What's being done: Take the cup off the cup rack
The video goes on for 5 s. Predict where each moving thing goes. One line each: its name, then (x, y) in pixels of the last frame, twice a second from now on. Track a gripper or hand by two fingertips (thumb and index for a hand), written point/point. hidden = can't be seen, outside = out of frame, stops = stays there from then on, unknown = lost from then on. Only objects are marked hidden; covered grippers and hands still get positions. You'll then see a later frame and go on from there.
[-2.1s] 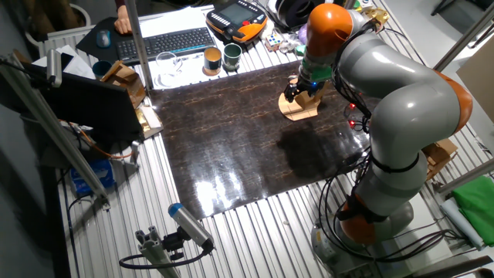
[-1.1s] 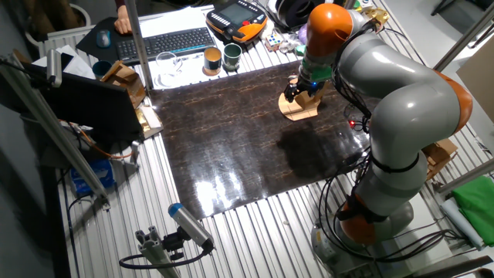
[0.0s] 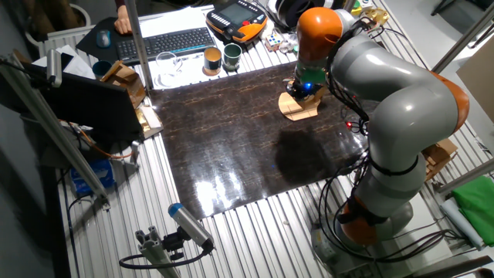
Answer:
gripper: (297, 100)/(300, 99) (298, 99)/(298, 99) (296, 98)/(296, 98) (294, 97)/(294, 97) (289, 96)/(289, 96) stops

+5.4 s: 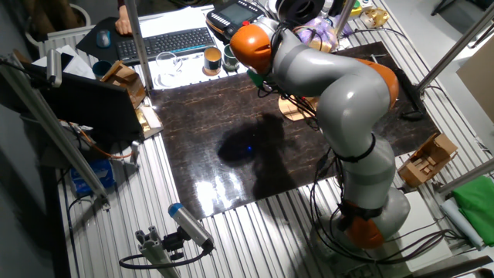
human hand: (131, 30)/(127, 33) (131, 30)/(127, 33) (131, 30)/(127, 33) (131, 30)/(127, 33) (131, 30)/(127, 33) (131, 29)/(127, 32) outside (237, 11)/(232, 17) (271, 53)/(268, 63) (290, 85)/(285, 95) (293, 96)/(286, 105)
gripper: (284, 95)/(284, 95) (281, 94)/(281, 94) (282, 93)/(282, 93) (282, 92)/(282, 92) (282, 92)/(282, 92) (282, 92)/(282, 92) (284, 92)/(284, 92) (282, 92)/(282, 92) (275, 88)/(275, 88) stops

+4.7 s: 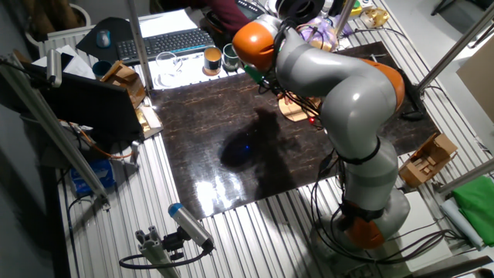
human hand: (294, 95)/(287, 103) (293, 97)/(285, 106) (292, 99)/(283, 108) (270, 53)/(269, 63) (218, 24)/(222, 33) (150, 17)/(146, 28) (138, 24)/(132, 32) (126, 31)/(118, 37) (121, 34)/(113, 39) stops

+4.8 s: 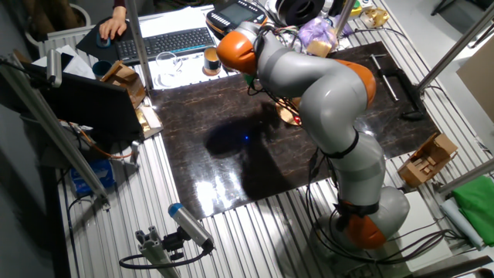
human hand: (121, 34)/(113, 39) (121, 34)/(113, 39) (121, 34)/(113, 39) (121, 34)/(113, 39) (121, 34)/(113, 39) (122, 34)/(114, 38) (122, 33)/(114, 38) (163, 4)/(157, 12) outside outside outside

